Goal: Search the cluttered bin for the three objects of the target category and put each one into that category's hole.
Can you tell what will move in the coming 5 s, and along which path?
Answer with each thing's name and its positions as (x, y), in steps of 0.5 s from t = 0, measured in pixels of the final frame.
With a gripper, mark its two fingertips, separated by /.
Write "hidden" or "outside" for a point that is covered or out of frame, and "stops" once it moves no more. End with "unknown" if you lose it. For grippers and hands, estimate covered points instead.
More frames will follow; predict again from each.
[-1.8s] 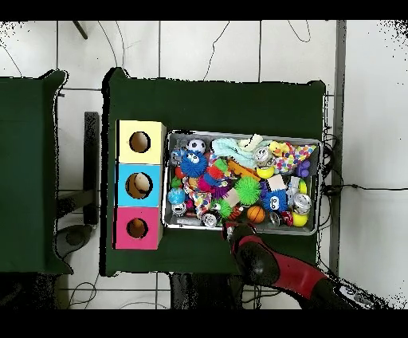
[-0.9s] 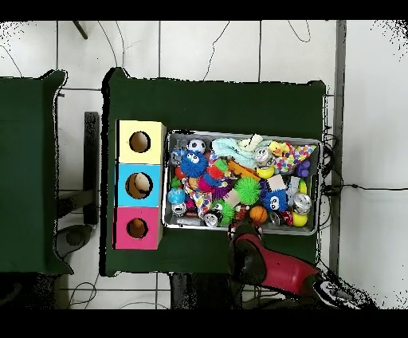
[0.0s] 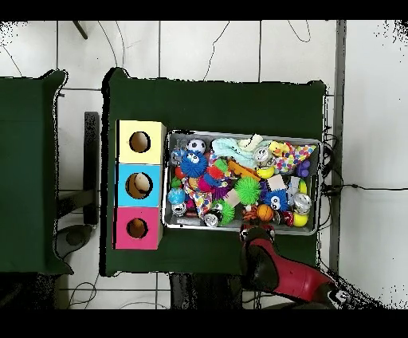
orange striped tiger toy: (250, 213) (252, 212) (259, 221) (253, 212) (247, 203) (234, 210) (217, 213) (218, 206) (213, 200) (201, 196) (188, 196)
small orange basketball: (265, 213) (265, 212) (265, 216) (245, 214) (242, 214) (242, 214) hidden hidden hidden hidden (242, 214)
gripper: (257, 219)/(257, 219) (258, 216)/(258, 216) (264, 231)/(264, 231) (260, 218)/(260, 218) (256, 209)/(256, 209) (242, 218)/(242, 218) (227, 219)/(227, 219) (229, 208)/(229, 208) (228, 202)/(228, 202) (212, 201)/(212, 201) (198, 200)/(198, 200)

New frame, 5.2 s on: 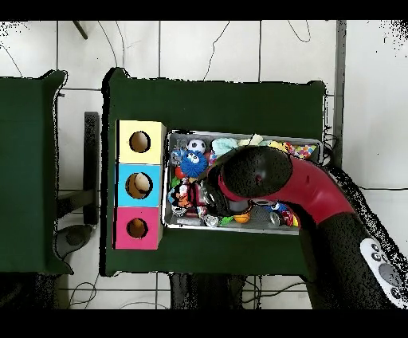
orange striped tiger toy: (182, 196) (176, 191) (163, 185) (166, 186) (160, 189) (146, 195) (136, 212) (137, 228) (139, 234) stops
gripper: (197, 200)/(197, 200) (188, 194)/(188, 194) (176, 189)/(176, 189) (177, 189)/(177, 189) (175, 193)/(175, 193) (158, 196)/(158, 196) (147, 211)/(147, 211) (148, 235)/(148, 235) (151, 238)/(151, 238) (149, 241)/(149, 241) (150, 237)/(150, 237)

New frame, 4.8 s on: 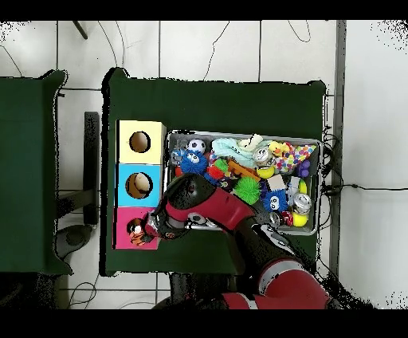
orange striped tiger toy: (138, 234) (139, 228) (136, 226) (135, 225) (134, 225) (133, 225) (133, 225) (135, 226) (137, 228) hidden hidden
gripper: (150, 239)/(150, 239) (149, 227)/(149, 227) (147, 224)/(147, 224) (145, 224)/(145, 224) (140, 224)/(144, 225) (132, 222)/(144, 225) (132, 222)/(144, 225) (134, 224)/(146, 227) (142, 229)/(154, 232) (150, 230)/(163, 233) (205, 234)/(219, 234)

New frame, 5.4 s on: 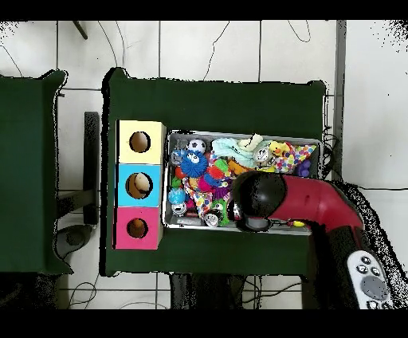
gripper: (242, 215)/(256, 215) (274, 177)/(288, 179) (274, 165)/(288, 167) (266, 159)/(281, 160) (273, 157)/(288, 157) (282, 155)/(297, 156) (285, 152)/(300, 153) (289, 150)/(303, 152) (288, 142)/(301, 144) (279, 134)/(292, 136) (273, 131)/(286, 133)

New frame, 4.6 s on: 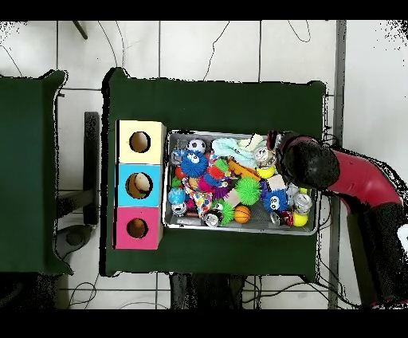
gripper: (276, 132)/(289, 134) (274, 131)/(286, 132) (268, 129)/(281, 129) (264, 132)/(277, 131) (262, 133)/(274, 132) (266, 134)/(279, 132) (273, 138)/(286, 136) (269, 149)/(281, 148) (270, 149)/(282, 147) (273, 150)/(285, 148) (283, 152)/(284, 152)

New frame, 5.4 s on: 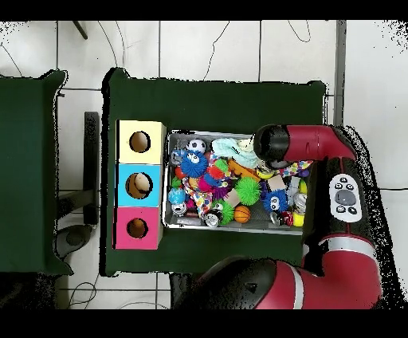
crushed silver can: hidden (266, 163) (272, 163) (277, 148) (275, 143) (264, 141) (239, 143) (209, 150) (186, 159) (161, 173) (145, 181)
yellow duck toy: hidden hidden hidden hidden (300, 142) (290, 141) (279, 140) hidden hidden hidden hidden
gripper: (283, 151)/(284, 151) (284, 153)/(285, 152) (295, 159)/(297, 159) (302, 144)/(303, 144) (301, 139)/(302, 139) (292, 139)/(293, 139) (267, 137)/(268, 137) (233, 146)/(234, 146) (212, 151)/(213, 152) (185, 166)/(186, 166) (153, 178)/(155, 178)

